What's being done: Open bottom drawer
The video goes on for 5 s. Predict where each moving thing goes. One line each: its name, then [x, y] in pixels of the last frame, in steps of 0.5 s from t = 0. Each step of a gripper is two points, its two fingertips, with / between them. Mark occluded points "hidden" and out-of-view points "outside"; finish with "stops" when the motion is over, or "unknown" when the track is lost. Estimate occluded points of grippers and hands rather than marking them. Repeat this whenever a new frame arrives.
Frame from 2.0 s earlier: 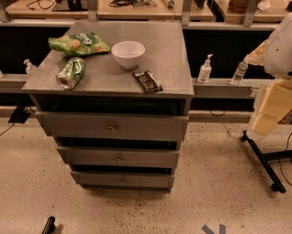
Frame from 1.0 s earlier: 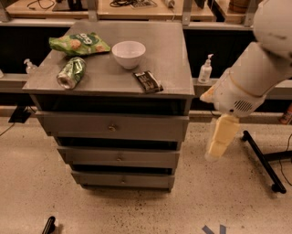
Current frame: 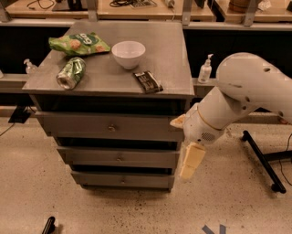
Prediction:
robot gripper with yellow fingers: [171, 123]/[184, 180] [163, 150]/[173, 209] [160, 165]/[168, 223] [160, 168]/[166, 223] [158, 175]/[163, 225] [155, 179]/[161, 227] [154, 180]/[158, 226] [151, 182]/[155, 226] [148, 184]/[152, 226] [146, 184]/[150, 224] [148, 180]/[150, 218]

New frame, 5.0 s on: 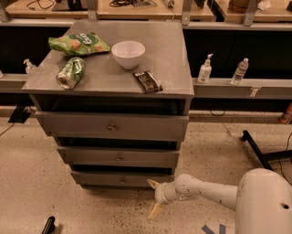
robot gripper with yellow fingers: [148, 180]/[150, 218] [147, 176]/[149, 216] [146, 172]/[148, 211] [145, 169]/[147, 204] [146, 167]/[147, 200] [150, 168]/[148, 196] [150, 168]/[148, 191] [150, 170]/[149, 192] [150, 170]/[149, 194] [150, 170]/[149, 196] [150, 170]/[149, 197]

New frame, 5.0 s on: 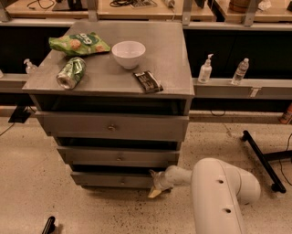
robot gripper with yellow fingers: [150, 170]/[149, 197] [149, 175]/[150, 203] [146, 189]/[151, 221] [147, 184]/[150, 222] [147, 178]/[149, 218] [145, 173]/[148, 212] [144, 167]/[146, 206] [145, 168]/[147, 201] [146, 168]/[147, 196] [148, 170]/[149, 199] [150, 172]/[151, 202]

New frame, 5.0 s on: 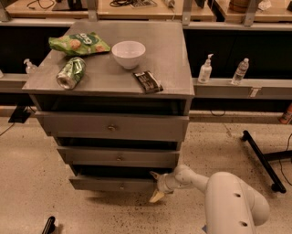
robot gripper with yellow fingers: [150, 172]/[151, 202] [149, 176]/[151, 204] [149, 176]/[152, 206] [150, 175]/[153, 208] [149, 174]/[152, 208] [146, 173]/[151, 208] [144, 179]/[147, 205] [141, 182]/[143, 196] [140, 186]/[141, 191] [143, 194]/[144, 202] [143, 190]/[147, 209]

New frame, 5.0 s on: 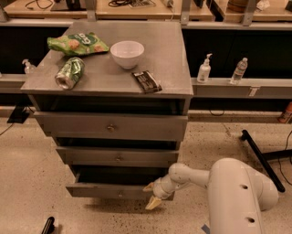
robot gripper with yellow fingers: [143, 190]/[147, 209] [146, 178]/[152, 213] [147, 180]/[151, 211] [147, 183]/[149, 209] [146, 185]/[148, 207] [147, 184]/[150, 213] [148, 181]/[154, 216] [146, 175]/[151, 212] [141, 172]/[147, 208] [137, 178]/[145, 213] [133, 183]/[140, 214]

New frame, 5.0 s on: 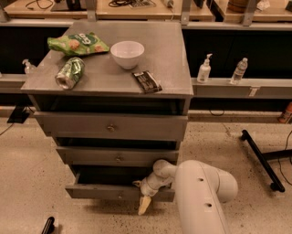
robot gripper with yellow fingers: [133, 183]/[140, 214] [132, 184]/[139, 213] [132, 186]/[138, 213] [134, 188]/[138, 213] [136, 194]/[138, 212] [138, 192]/[143, 221] [138, 186]/[146, 223] [137, 186]/[142, 219] [135, 186]/[139, 214] [134, 186]/[137, 211] [134, 188]/[137, 212]

